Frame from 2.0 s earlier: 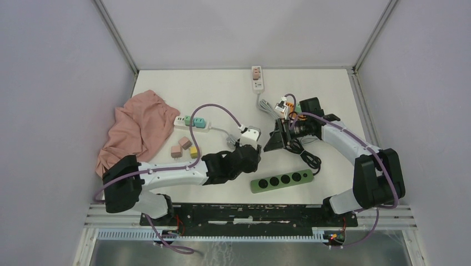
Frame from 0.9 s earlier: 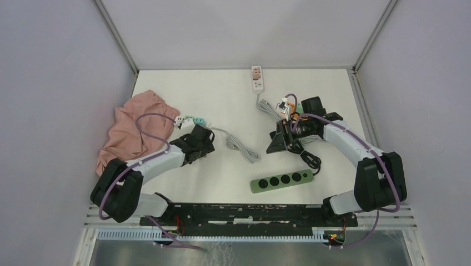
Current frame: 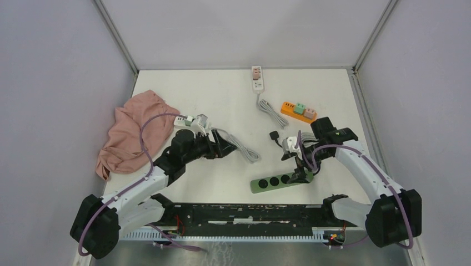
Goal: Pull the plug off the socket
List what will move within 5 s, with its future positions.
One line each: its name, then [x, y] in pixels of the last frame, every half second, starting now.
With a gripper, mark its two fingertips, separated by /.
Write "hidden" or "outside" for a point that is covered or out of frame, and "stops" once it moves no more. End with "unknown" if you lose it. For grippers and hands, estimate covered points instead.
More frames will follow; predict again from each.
green power strip: [282, 181] [282, 179] [281, 177] [287, 165] [310, 122] [346, 73] [357, 65] [345, 76] [325, 91] [322, 99] [321, 102]
robot's right gripper: [286, 181]/[281, 160] [286, 193]/[276, 175] [282, 187]/[276, 177] [283, 172]/[281, 161] [306, 128]/[312, 119] [341, 78]/[354, 68] [354, 67]/[367, 60] [339, 77]/[349, 72] [320, 92]/[329, 89] [318, 98]/[326, 95] [318, 98]/[329, 94]

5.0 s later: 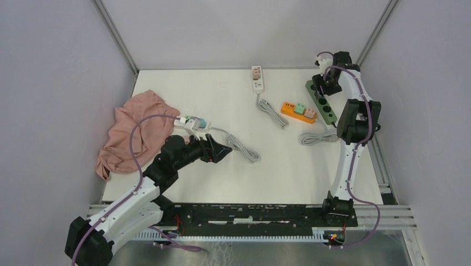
white power strip: [192, 124] [192, 124] [192, 124] [193, 124] [194, 123] [196, 122] [206, 124] [223, 130] [238, 136] stops
green plug: [188, 120] [188, 120] [188, 120] [188, 120] hidden hidden hidden hidden [235, 132] [239, 134] hidden
teal plug: [199, 123] [199, 123] [199, 123] [199, 123] hidden hidden hidden hidden hidden hidden [250, 140]
robot's left gripper: [220, 146]/[231, 149] [219, 145]/[231, 148] [218, 146]/[230, 147] [213, 144]/[225, 138] [209, 138]/[222, 128] [215, 134]/[223, 129] [221, 132]/[221, 132] [234, 138]/[234, 138] [262, 151]/[262, 151] [264, 156]/[279, 149] [247, 159]/[262, 159]
robot's right gripper: [318, 98]/[329, 94] [317, 94]/[330, 90] [313, 91]/[327, 86] [307, 100]/[319, 92] [298, 124]/[308, 117] stops

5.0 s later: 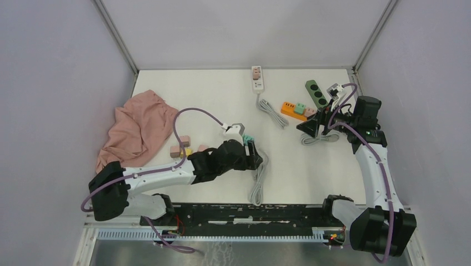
white power strip: [241, 138] [241, 138] [241, 138] [241, 138] [241, 138] [241, 138] [241, 138] [241, 138] [241, 138] [245, 145] [258, 166]
green plug: hidden [240, 135] [240, 135] [240, 135] [240, 135] [240, 135] [240, 135] [240, 135] [240, 135] [244, 142] [258, 164]
teal plug: [250, 140] [250, 140] [250, 140] [250, 140] [250, 140] [250, 140] [250, 140] [250, 140] hidden [255, 147] [268, 163]
robot's left gripper: [246, 159]/[262, 160] [238, 169]/[250, 175] [241, 174]/[247, 177] [257, 185]/[258, 185] [299, 173]/[301, 175] [270, 170]/[275, 176] [234, 152]/[249, 163] [216, 141]/[231, 145] [212, 147]/[226, 150] [215, 150]/[228, 154] [224, 153]/[234, 162]
robot's right gripper: [297, 125]/[307, 118] [297, 126]/[307, 118] [297, 126]/[307, 118] [297, 126]/[307, 118] [302, 122]/[314, 114] [303, 121]/[314, 114] [297, 125]/[308, 116] [259, 137]/[267, 120] [247, 146]/[253, 133] [252, 144]/[254, 140] [276, 169]/[274, 164]

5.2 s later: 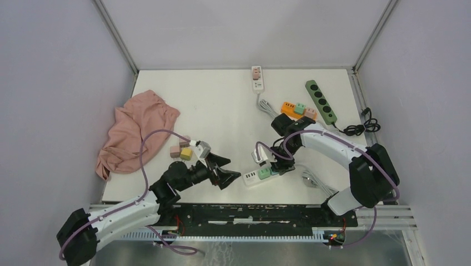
robot's left gripper: [231, 160]/[240, 173] [233, 164]/[245, 179] [232, 161]/[245, 176] [236, 165]/[248, 180] [243, 168]/[252, 185] [246, 170]/[254, 186] [250, 172]/[255, 183] [252, 173]/[257, 184] stops
robot's right gripper: [280, 174]/[274, 164] [278, 173]/[271, 153] [274, 179]/[265, 159] [270, 182]/[261, 164] [269, 182]/[260, 164] [267, 182]/[259, 167] [266, 180]/[259, 167] [263, 176]/[261, 170] stops

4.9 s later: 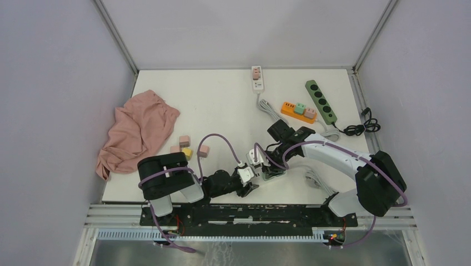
green plug: [267, 173] [268, 174] [269, 175] [268, 173] [271, 167] [271, 159] [267, 150] [266, 147] [265, 145] hidden hidden
robot's left gripper: [254, 175]/[259, 186] [254, 176]/[259, 187] [254, 176]/[259, 187] [254, 176]/[259, 187] [252, 175]/[258, 186] [248, 168]/[256, 181] [241, 158]/[254, 172] [239, 153]/[255, 162] [240, 147]/[259, 152] [256, 148]/[271, 156] [256, 145]/[269, 152]
robot's right gripper: [265, 178]/[263, 172] [265, 179]/[262, 174] [267, 178]/[264, 173] [265, 176]/[263, 170] [269, 169]/[267, 163] [268, 156]/[267, 152] [265, 144]/[265, 142] [264, 140]/[265, 139] [262, 137]/[264, 137] stops

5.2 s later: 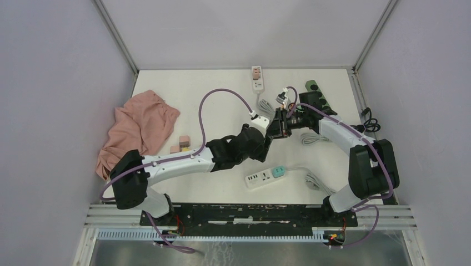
green plug: hidden hidden [256, 149] [236, 155] [220, 148] [210, 144] hidden hidden hidden hidden hidden
robot's left gripper: [254, 142]/[267, 149] [258, 143]/[267, 148] [249, 151]/[258, 156] [229, 158]/[238, 162] [215, 154]/[224, 155] [198, 147]/[207, 145] [190, 150]/[198, 147] [187, 151]/[199, 146] [189, 148]/[201, 142] [208, 145]/[219, 142] [225, 150]/[233, 151]

